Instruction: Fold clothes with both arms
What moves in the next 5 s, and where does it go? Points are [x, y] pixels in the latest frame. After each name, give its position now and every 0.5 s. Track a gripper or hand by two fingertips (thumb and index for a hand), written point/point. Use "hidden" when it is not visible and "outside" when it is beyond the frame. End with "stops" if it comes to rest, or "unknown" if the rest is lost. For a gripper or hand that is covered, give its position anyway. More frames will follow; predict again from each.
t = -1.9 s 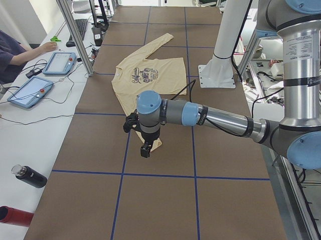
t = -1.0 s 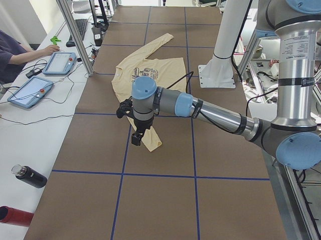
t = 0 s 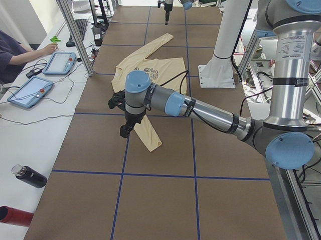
robot's right gripper: [167, 25]/[167, 21] [168, 34]/[168, 30] [168, 35]/[168, 32] [168, 35]/[168, 32] [168, 35]/[168, 33] [168, 34]/[168, 34] [166, 31]/[166, 31] [157, 24]/[157, 24] [146, 17]/[146, 16] [138, 19]/[138, 19] [130, 36]/[130, 36]

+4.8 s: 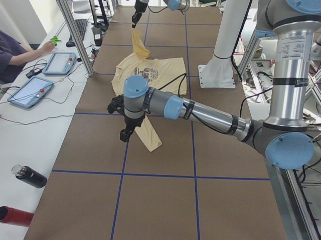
person's hand: [52, 41]/[55, 44] [52, 41]/[55, 44] [44, 41]/[48, 45] [36, 42]/[39, 46] [28, 43]/[32, 47] stops
robot's left gripper: [127, 140]/[138, 127] [127, 142]/[138, 128] [127, 144]/[138, 130] [126, 145]/[137, 132] [122, 141]/[133, 128] [120, 135]/[132, 123] [130, 134]/[141, 123] [148, 138]/[157, 127] [154, 142]/[162, 132] [154, 147]/[161, 138] [155, 146]/[160, 139]
robot's right gripper: [133, 28]/[133, 28] [124, 53]/[124, 53] [125, 66]/[125, 66] [123, 70]/[125, 68] [120, 67]/[127, 63] [126, 58]/[132, 53] [138, 42]/[141, 37] [151, 26]/[151, 20] [157, 22]/[156, 17] stops

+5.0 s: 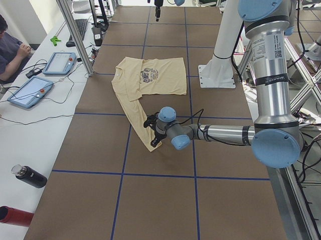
yellow long-sleeved shirt: [143, 87] [143, 87] [143, 87] [143, 85] [144, 82] [146, 79] [147, 77] stops
robot's left gripper: [155, 146]/[160, 139] [156, 144]/[159, 141] [156, 139]/[156, 139] [151, 121]/[151, 121] [142, 83]/[142, 83] [136, 59]/[136, 59] [141, 48]/[141, 48] [145, 46]/[145, 43] [145, 48]/[146, 40] [149, 60]/[151, 51] [159, 78]/[162, 68]
robot's right gripper: [158, 22]/[157, 17] [158, 22]/[157, 17] [158, 22]/[157, 17] [157, 21]/[156, 17] [157, 21]/[156, 17] [157, 21]/[156, 17] [157, 21]/[156, 17] [157, 21]/[156, 17] [156, 21]/[156, 17] [156, 28]/[157, 24] [165, 41]/[166, 36]

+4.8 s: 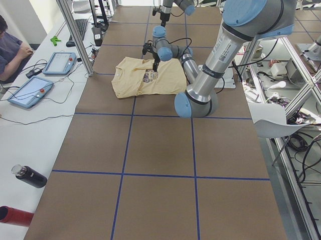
robot's left gripper: [155, 71]/[159, 62] [165, 88]/[169, 79] [176, 95]/[178, 85] [181, 95]/[182, 88] [184, 94]/[185, 90] [186, 93]/[186, 90] [186, 95]/[186, 92] [186, 94]/[186, 93] stops
robot's right gripper: [161, 36]/[162, 32] [174, 48]/[175, 44] [179, 52]/[180, 47] [179, 52]/[180, 47] [179, 52]/[180, 47] [180, 52]/[181, 48] [180, 53]/[181, 48] [180, 53]/[181, 48] [182, 56]/[183, 51] [182, 58]/[183, 55] [182, 59]/[183, 56]

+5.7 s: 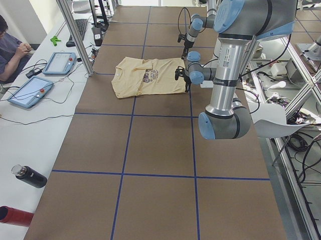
yellow long-sleeved shirt: [148, 77] [148, 77] [149, 76] [155, 76] [162, 76] [158, 76] [155, 76] [153, 77] [151, 77] [150, 77] [148, 78]
robot's left gripper: [186, 92]/[186, 92] [186, 92]/[186, 92] [188, 88]/[188, 88] [199, 73]/[199, 73] [203, 70]/[203, 70] [179, 72]/[179, 71] [163, 71]/[163, 71] [147, 80]/[147, 80] [136, 90]/[136, 90] [132, 94]/[132, 94] [132, 95]/[135, 91]
robot's right gripper: [183, 59]/[183, 57] [183, 58]/[183, 58] [183, 56]/[183, 56] [192, 45]/[192, 45] [193, 42]/[193, 42] [173, 43]/[173, 43] [158, 41]/[158, 41] [144, 48]/[144, 48] [136, 55]/[136, 55] [132, 53]/[132, 53] [132, 54]/[133, 52]

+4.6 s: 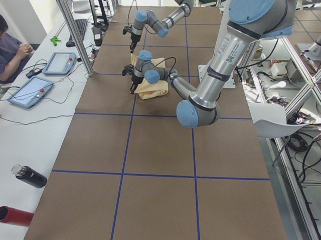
yellow long-sleeved shirt: [149, 77] [148, 78] [148, 78] [148, 78] [148, 78] [148, 78] [147, 79] [144, 82] [138, 83] [133, 84] [133, 84]
robot's left gripper: [132, 94]/[132, 94] [132, 95]/[135, 91] [142, 96]/[147, 87] [158, 93]/[161, 84] [163, 94]/[166, 86] [165, 94]/[167, 88] [165, 94]/[166, 93] [154, 100]/[155, 99] [125, 102]/[126, 101] [109, 94]/[109, 94] [109, 97]/[115, 92]
robot's right gripper: [132, 53]/[132, 53] [132, 54]/[134, 52] [134, 51]/[137, 46] [135, 50]/[137, 45] [135, 50]/[137, 45] [135, 50]/[137, 45] [135, 50]/[138, 45] [135, 50]/[138, 46] stops

